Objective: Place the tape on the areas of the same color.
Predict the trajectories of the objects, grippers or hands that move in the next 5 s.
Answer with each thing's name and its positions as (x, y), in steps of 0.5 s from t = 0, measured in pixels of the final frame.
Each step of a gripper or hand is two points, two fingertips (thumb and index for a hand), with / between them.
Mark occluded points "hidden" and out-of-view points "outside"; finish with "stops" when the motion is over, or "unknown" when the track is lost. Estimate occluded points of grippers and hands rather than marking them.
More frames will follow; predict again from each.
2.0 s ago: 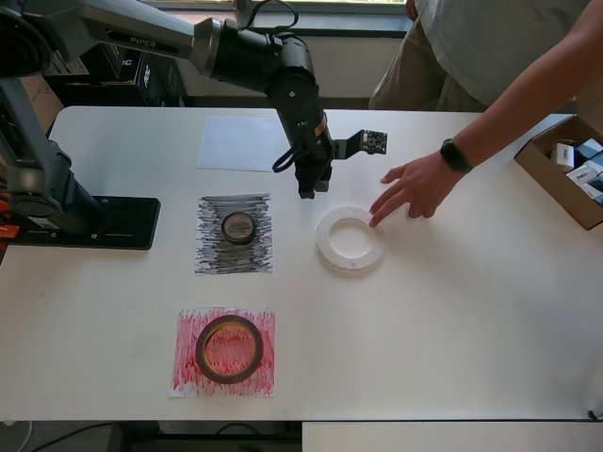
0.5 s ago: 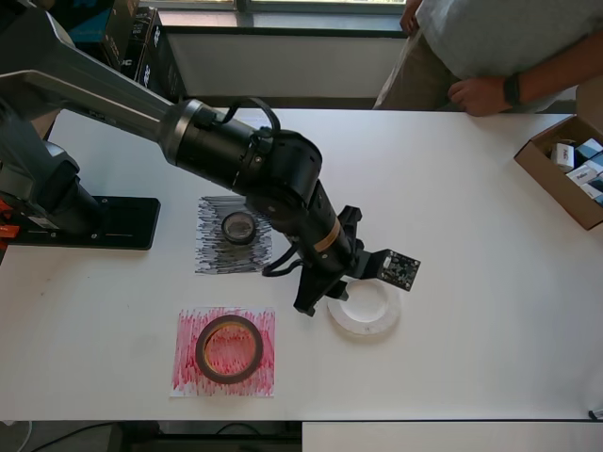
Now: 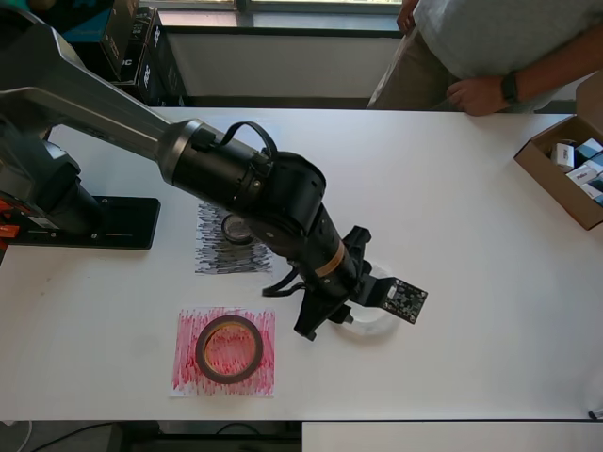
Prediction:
white tape roll: (365, 301) (365, 301) (365, 301) (365, 301) (365, 301) (365, 301) (364, 301) (362, 302) (374, 276) (358, 233) (305, 196)
human hand on the left: (410, 27)/(404, 35) (409, 28)/(403, 37) (411, 28)/(404, 37) (415, 24)/(409, 32) (426, 12)/(420, 17) (441, 3)/(434, 7) (453, 8)/(447, 15) (464, 17)/(457, 27) (473, 22)/(465, 35) (479, 23)/(471, 37) (481, 25)/(473, 39)
human hand on the right: (451, 88)/(448, 96) (452, 88)/(449, 97) (455, 87)/(452, 98) (474, 89)/(471, 100) (509, 76)/(505, 90) (541, 51)/(540, 64) (568, 50)/(566, 63) outside outside outside outside
robot's right gripper: (355, 297)/(349, 312) (384, 346)/(377, 361) (379, 341)/(373, 356) (359, 314)/(353, 327) (352, 316)/(344, 327) (351, 312)/(343, 324) (349, 313)/(341, 324) (347, 314)/(339, 325) (352, 305)/(347, 314) (367, 187)/(369, 196) (294, 113)/(299, 118)

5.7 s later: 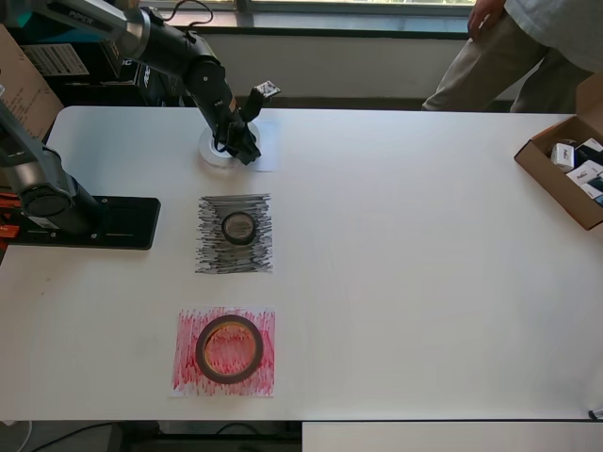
white tape roll: (229, 142) (234, 141) (247, 137) (244, 139) stops
robot's right gripper: (242, 153)/(247, 157) (248, 149)/(253, 154) (261, 146)/(266, 150) (255, 149)/(259, 153) (255, 148)/(259, 153) (252, 147)/(257, 152) (251, 146)/(258, 152) (250, 141)/(259, 149) (267, 115)/(275, 121) (200, 114)/(200, 114) (145, 125)/(144, 125)

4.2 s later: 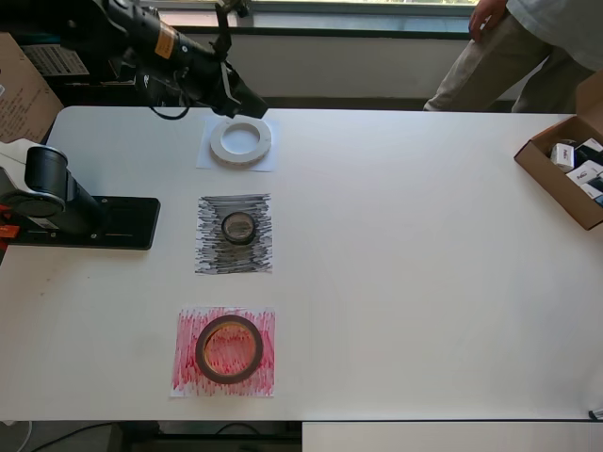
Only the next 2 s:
human hand on the left: (485, 27)/(476, 41) (480, 30)/(470, 44) (466, 27)/(457, 39) (446, 19)/(438, 29) (427, 12)/(419, 18)
robot's right gripper: (257, 104)/(259, 106) (169, 124)/(169, 124) (147, 130)/(147, 130) (156, 128)/(156, 128) (162, 139)/(162, 139)

